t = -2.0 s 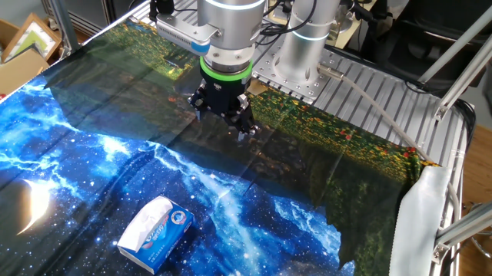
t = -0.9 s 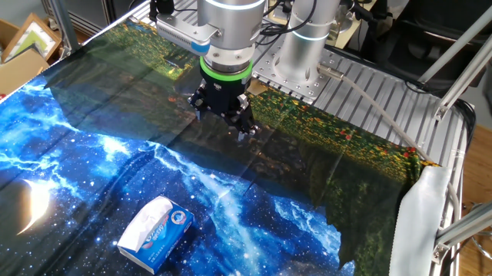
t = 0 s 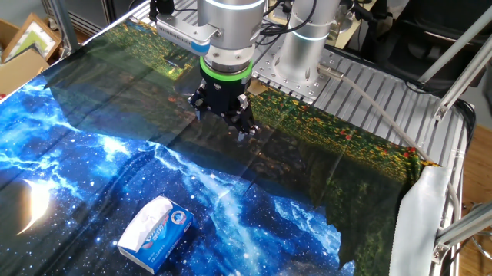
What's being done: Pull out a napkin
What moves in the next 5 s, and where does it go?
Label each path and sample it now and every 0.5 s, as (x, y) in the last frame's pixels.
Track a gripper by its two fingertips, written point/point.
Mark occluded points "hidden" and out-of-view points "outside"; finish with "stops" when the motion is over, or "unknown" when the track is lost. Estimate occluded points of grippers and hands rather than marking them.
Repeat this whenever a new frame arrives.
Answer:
black two-finger gripper: (199, 120)/(239, 140) (213, 130)/(225, 137) (218, 133)/(221, 134) (217, 133)/(221, 135) (217, 133)/(221, 134) (218, 131)/(222, 133) stops

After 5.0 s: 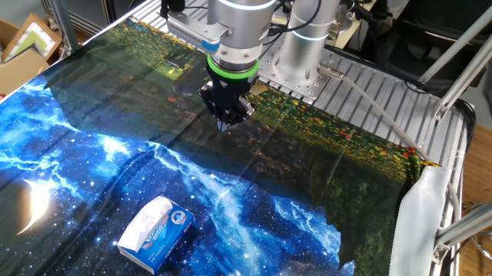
black two-finger gripper: (220, 130)/(224, 131) (220, 130)/(224, 131) (214, 126)/(228, 134) (218, 129)/(224, 133) (218, 131)/(222, 133) (214, 134)/(218, 136) (220, 126)/(224, 128) (224, 119)/(228, 122) (231, 113)/(234, 115) stops

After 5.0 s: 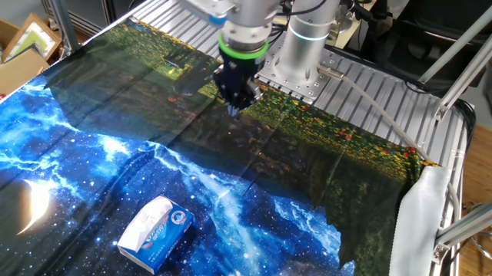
black two-finger gripper: (230, 115)/(234, 117) (226, 119)/(230, 120) (209, 138)/(213, 140) (209, 138)/(213, 140) (146, 185)/(149, 187) (121, 202)/(124, 205) (123, 200)/(126, 203) (124, 199)/(127, 202) (122, 201)/(125, 204) (121, 204)/(124, 207) (120, 205)/(123, 209)

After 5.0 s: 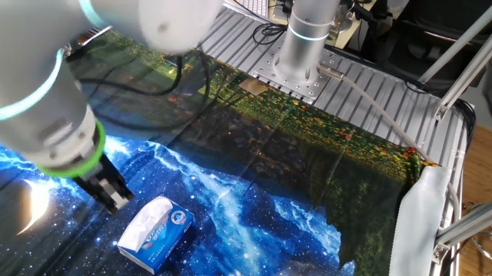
black two-finger gripper: (120, 205)/(123, 209) (120, 205)/(123, 209) (120, 205)/(123, 209) (125, 197)/(131, 199) (118, 201)/(129, 197) (123, 202)/(134, 198) (125, 203)/(135, 199) (125, 203)/(134, 202) (127, 203)/(135, 202) (129, 211)/(139, 209) (135, 214)/(144, 214)

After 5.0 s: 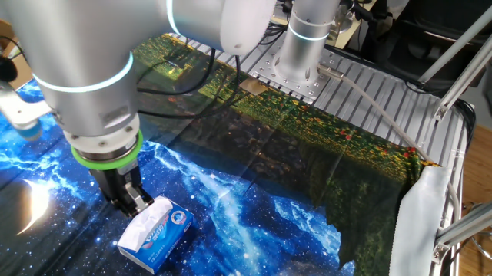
black two-finger gripper: (135, 214)/(144, 214) (139, 218)/(148, 219) (145, 218)/(155, 222) (141, 222)/(151, 225) (143, 226)/(152, 229) (144, 227)/(153, 230) (146, 229)/(155, 233) stops

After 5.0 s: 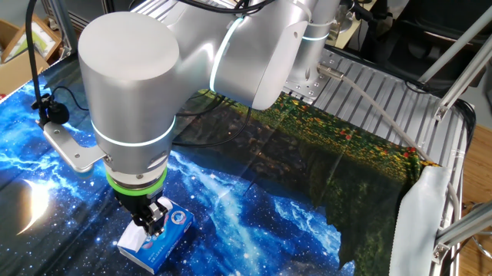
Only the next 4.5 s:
black two-finger gripper: (148, 232)/(156, 236) (147, 232)/(156, 237) (146, 230)/(157, 239) (146, 230)/(158, 240) (147, 231)/(156, 239) (148, 231)/(154, 236) (149, 230)/(154, 235) (150, 229)/(154, 232) (149, 222)/(153, 226) (148, 212)/(151, 215)

